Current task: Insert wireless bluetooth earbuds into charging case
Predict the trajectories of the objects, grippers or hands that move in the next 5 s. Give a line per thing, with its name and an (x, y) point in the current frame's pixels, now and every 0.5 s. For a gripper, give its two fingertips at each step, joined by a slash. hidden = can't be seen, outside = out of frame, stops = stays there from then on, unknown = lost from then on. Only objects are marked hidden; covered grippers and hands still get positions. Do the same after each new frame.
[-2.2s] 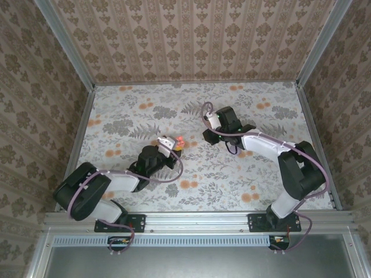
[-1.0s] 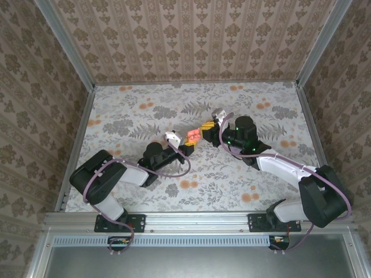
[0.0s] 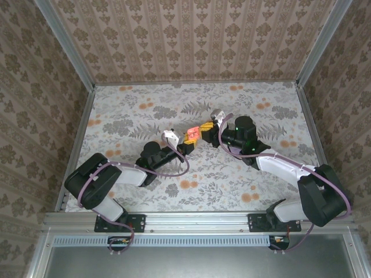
robot's right gripper: (199, 129)/(201, 126) (198, 131)/(200, 128) (198, 134)/(201, 129) (205, 130)/(209, 122) (210, 132)/(215, 118) (208, 143)/(210, 127) (204, 144)/(205, 128) (201, 146)/(201, 131) (199, 146)/(198, 131) (198, 142)/(196, 127) (199, 142)/(197, 128)

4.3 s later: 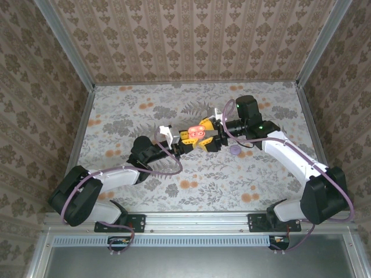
orange charging case: (197, 132) (197, 133) (197, 135) (196, 136) (196, 136) (197, 137) (197, 137) (196, 138) (196, 138) (196, 140) (197, 141)
robot's left gripper: (197, 135)/(198, 138) (197, 135)/(198, 139) (197, 136)/(198, 139) (197, 135)/(198, 139) (196, 136)/(198, 140) (197, 138)/(198, 141) (197, 138)/(198, 141) (197, 138)/(198, 142) (196, 138)/(198, 142) (194, 132)/(199, 145) (192, 130)/(198, 147)
robot's right gripper: (198, 144)/(197, 128) (198, 142)/(197, 127) (200, 143)/(198, 128) (206, 143)/(205, 128) (211, 141)/(210, 128) (205, 144)/(203, 133) (202, 143)/(201, 134) (201, 141)/(199, 135) (201, 140)/(200, 136) stops

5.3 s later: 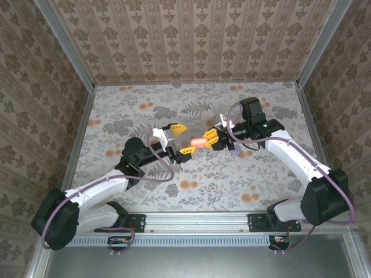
orange charging case: (199, 142) (202, 147) (204, 150) (204, 153) (205, 154) stops
robot's left gripper: (187, 128)/(196, 146) (175, 125)/(190, 138) (160, 129)/(179, 134) (158, 132)/(177, 136) (156, 132)/(175, 135) (155, 132)/(174, 134) (154, 132)/(173, 134) (149, 131)/(169, 134) (116, 120)/(138, 118) (103, 140)/(124, 135) (104, 134)/(125, 130)
robot's right gripper: (204, 144)/(203, 140) (208, 147)/(208, 144) (207, 149)/(209, 148) (206, 151)/(208, 151) (206, 153)/(209, 153) (207, 152)/(212, 153) (209, 151)/(214, 151) (211, 143)/(218, 143) (233, 122)/(246, 121) (249, 126)/(270, 125) (249, 125)/(269, 124)

